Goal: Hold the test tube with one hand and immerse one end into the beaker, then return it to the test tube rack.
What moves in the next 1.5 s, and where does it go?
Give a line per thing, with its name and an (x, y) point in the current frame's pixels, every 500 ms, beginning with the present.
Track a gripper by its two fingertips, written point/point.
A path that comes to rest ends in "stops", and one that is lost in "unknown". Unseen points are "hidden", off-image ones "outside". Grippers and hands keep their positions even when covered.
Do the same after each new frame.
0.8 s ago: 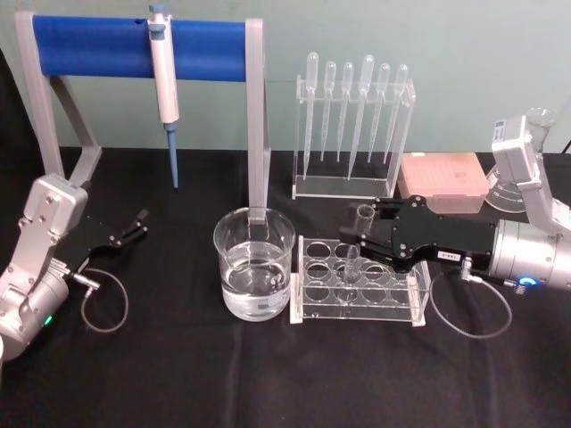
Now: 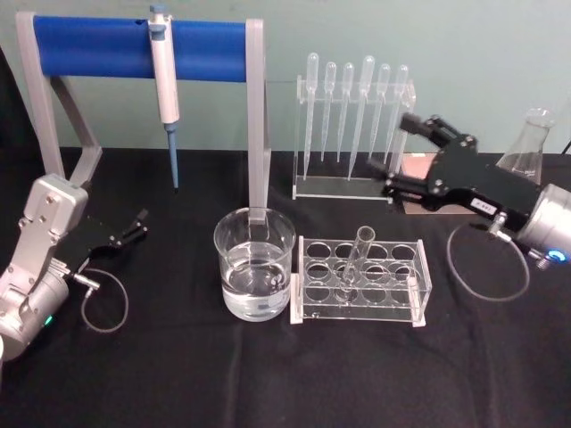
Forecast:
robot's right gripper: (371, 170)/(406, 126) (436, 176)/(490, 155) (436, 195)/(490, 176) (436, 194)/(491, 176)

